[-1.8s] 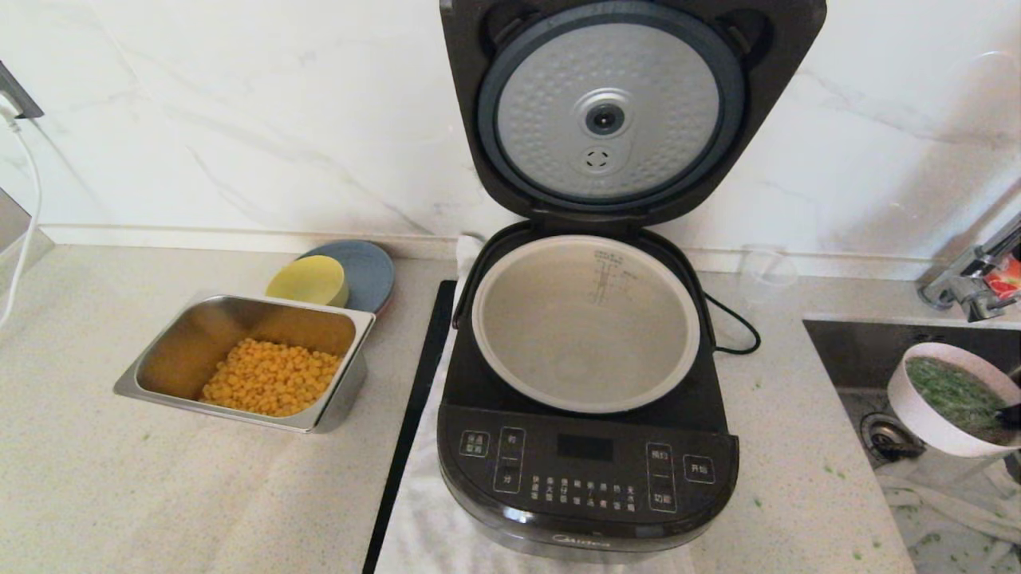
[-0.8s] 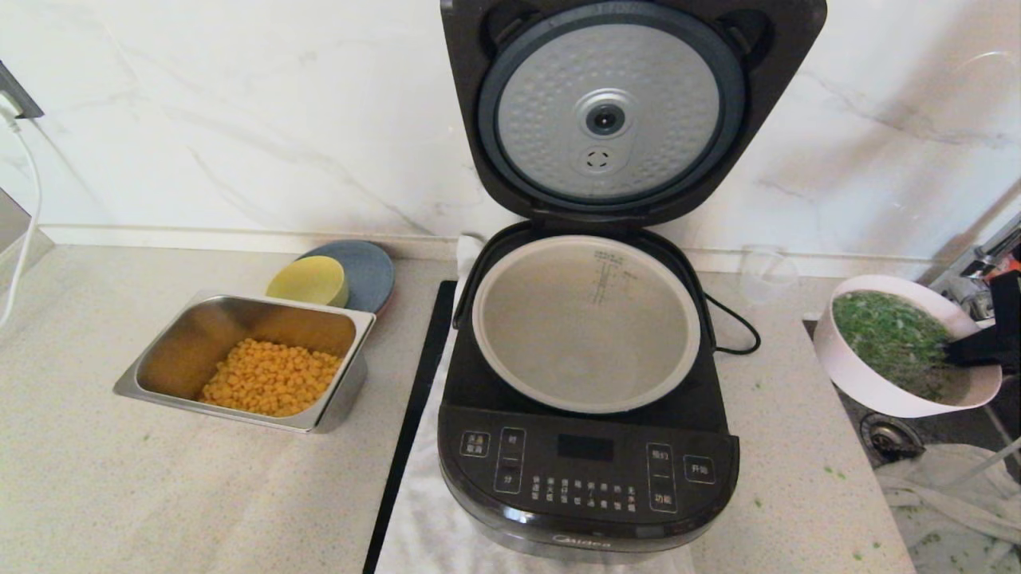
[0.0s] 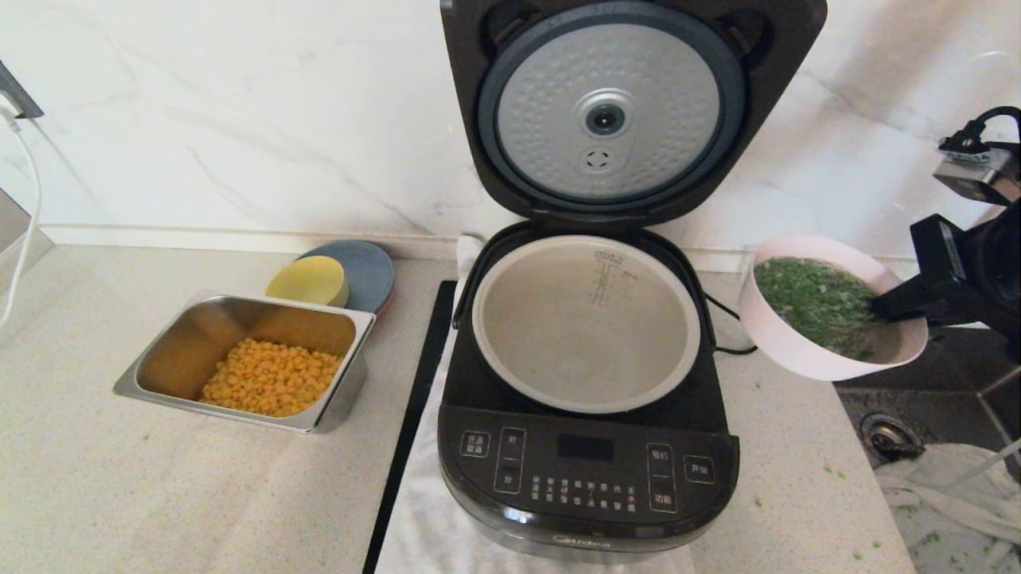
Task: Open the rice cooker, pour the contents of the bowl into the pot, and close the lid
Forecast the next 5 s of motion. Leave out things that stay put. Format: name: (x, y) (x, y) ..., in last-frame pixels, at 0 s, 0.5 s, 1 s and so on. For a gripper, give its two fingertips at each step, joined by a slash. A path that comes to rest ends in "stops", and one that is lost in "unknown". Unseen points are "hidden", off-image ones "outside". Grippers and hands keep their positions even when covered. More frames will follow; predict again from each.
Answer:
pink bowl: (833, 308) (762, 312) (690, 317) (626, 324) (590, 329) (578, 316) (581, 286) (590, 262) (593, 244) (581, 231) (580, 212)
chopped green vegetables: (823, 308) (752, 314) (681, 320) (618, 327) (584, 333) (574, 323) (574, 300) (579, 288) (579, 304) (573, 337) (574, 350)
black robot gripper: (869, 306)/(877, 314) (798, 308)/(806, 316) (727, 310)/(735, 318) (665, 315)/(673, 322) (628, 320)/(636, 327) (613, 308)/(621, 314) (613, 281)/(621, 287) (618, 260)/(626, 266) (611, 243)/(619, 249) (576, 238)/(584, 245) (576, 234)/(584, 240)

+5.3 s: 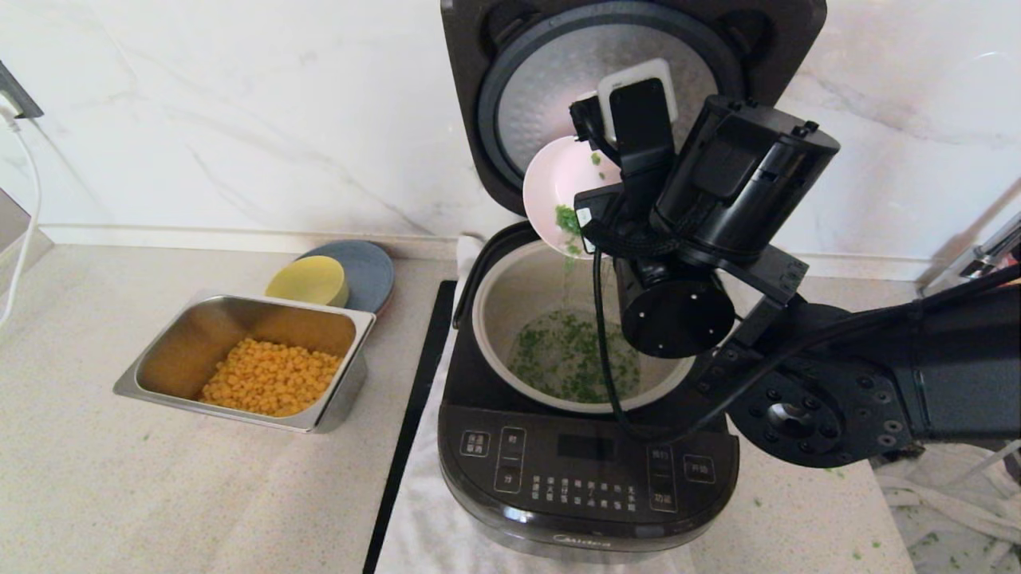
pink bowl: (582, 198) (578, 204) (582, 220) (594, 222) (684, 265) (832, 331) (946, 382) (1016, 416) hidden hidden hidden
black robot gripper: (582, 230)/(590, 236) (581, 241)/(589, 248) (581, 252)/(589, 258) (611, 231)/(619, 237) (709, 264)/(717, 271) (851, 333)/(860, 341) outside outside outside outside outside

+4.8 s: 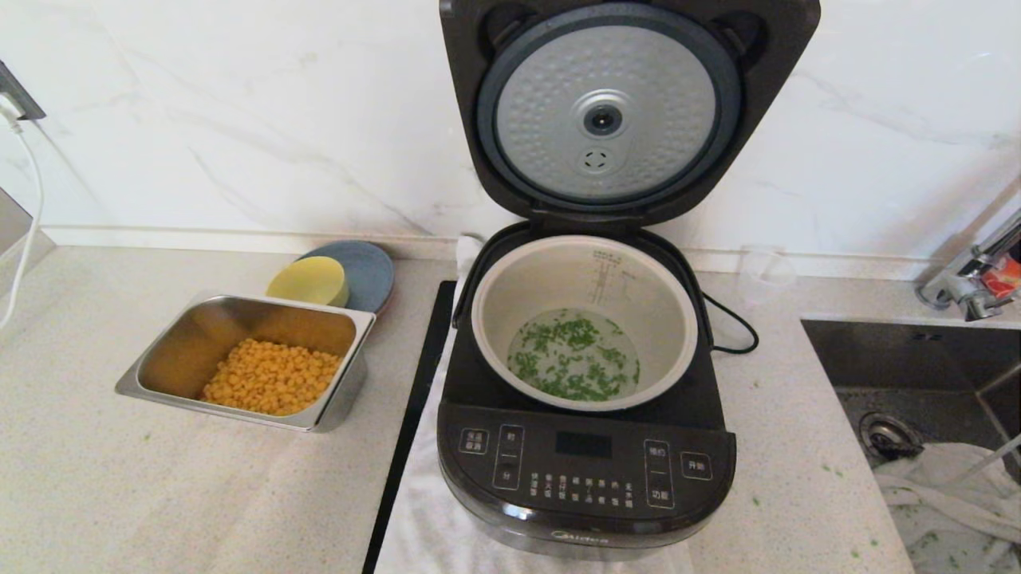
pink bowl: hidden hidden hidden hidden hidden hidden hidden (1019, 378) (980, 365) (904, 339) (818, 310)
black robot gripper: outside outside outside outside outside outside outside outside (1003, 371)/(1010, 379) (936, 347)/(943, 355) (844, 314)/(852, 322)

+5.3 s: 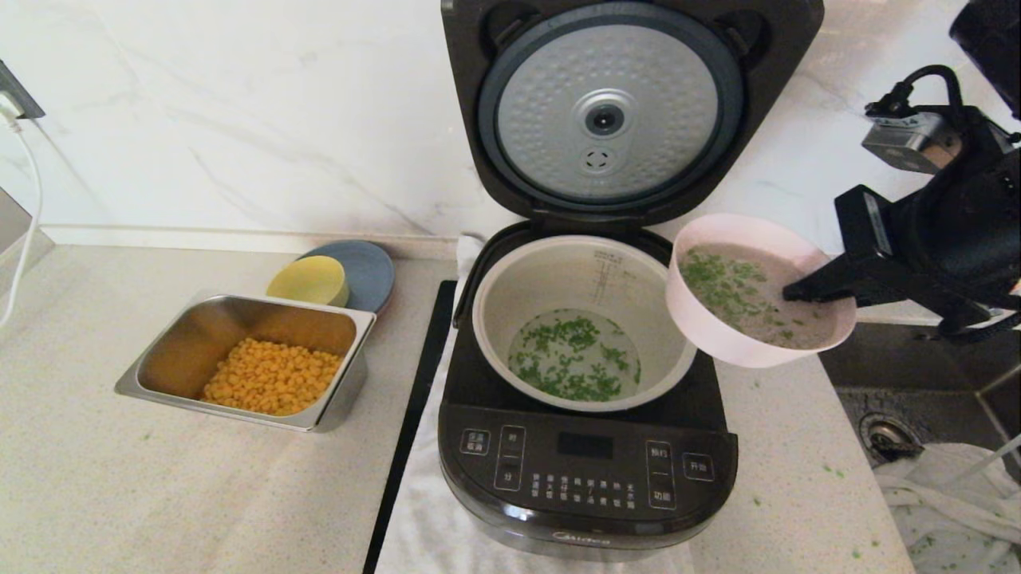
pink bowl: (761, 290) (698, 303) (635, 315) (593, 319) (591, 306) (590, 293) (585, 274) (579, 250) (578, 232) (576, 219) (569, 214)
black robot gripper: (783, 292)/(791, 300) (724, 303)/(732, 310) (665, 313)/(673, 320) (623, 317)/(631, 323) (618, 305)/(626, 312) (612, 294)/(620, 300) (592, 279)/(600, 285) (558, 260)/(566, 267) (551, 248)/(559, 254) (565, 248)/(574, 255) (574, 260)/(582, 266)

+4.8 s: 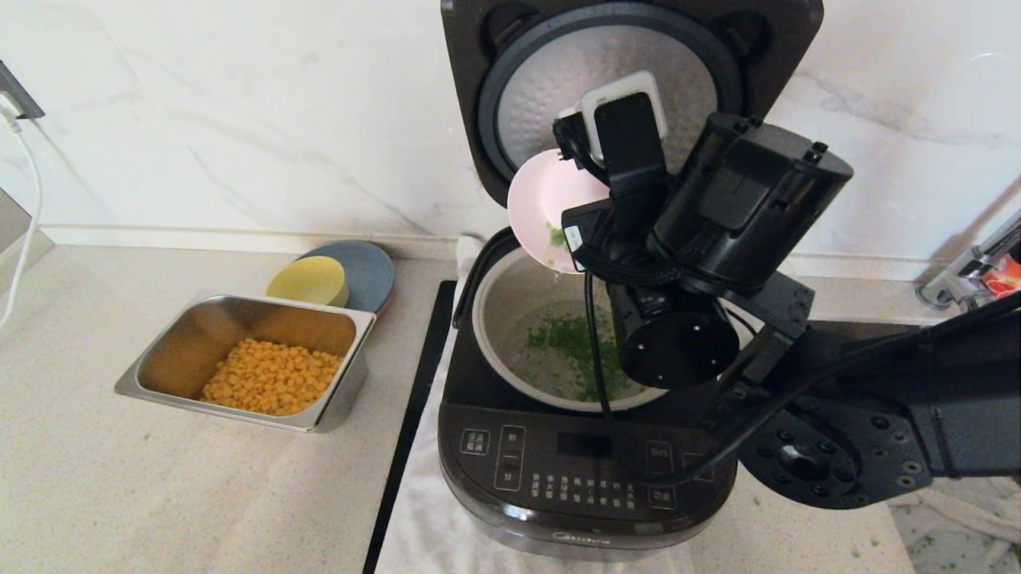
pink bowl: (570, 210) (575, 221) (610, 240) (644, 260) (721, 297) (896, 376) (995, 420) (1019, 434) hidden hidden hidden
black robot gripper: (573, 254)/(581, 260) (585, 266)/(593, 272) (627, 262)/(636, 269) (670, 259)/(680, 267) (747, 281)/(757, 289) (913, 370)/(922, 378) (1005, 418)/(1015, 426) outside outside outside outside

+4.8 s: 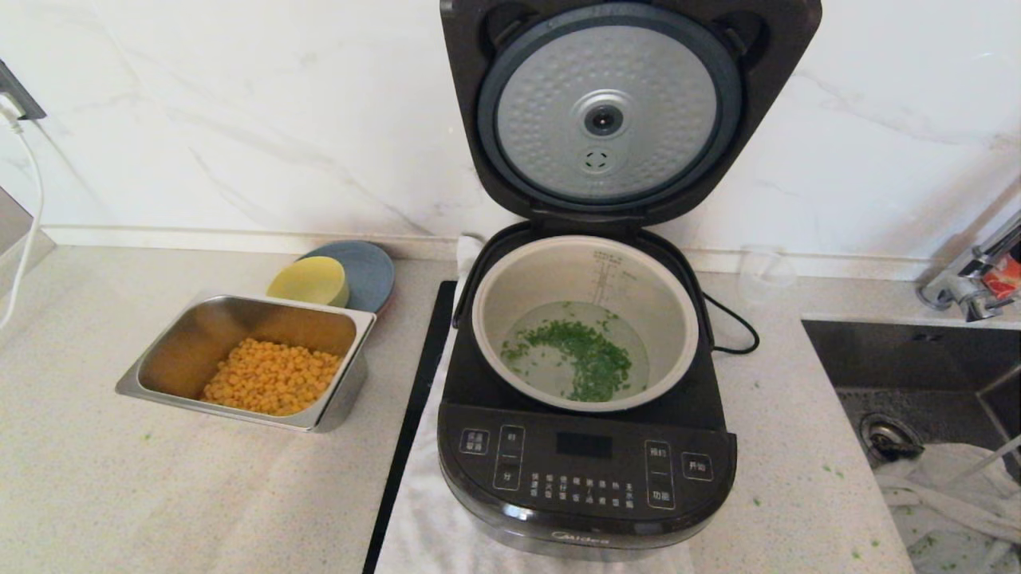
pink bowl: hidden hidden hidden hidden hidden hidden (1002, 368) (961, 349) (861, 314) (728, 296) (624, 298)
black robot gripper: outside outside outside outside outside outside outside (946, 348)/(956, 356) (879, 324)/(889, 332) (752, 299)/(761, 307) (656, 297)/(664, 304)

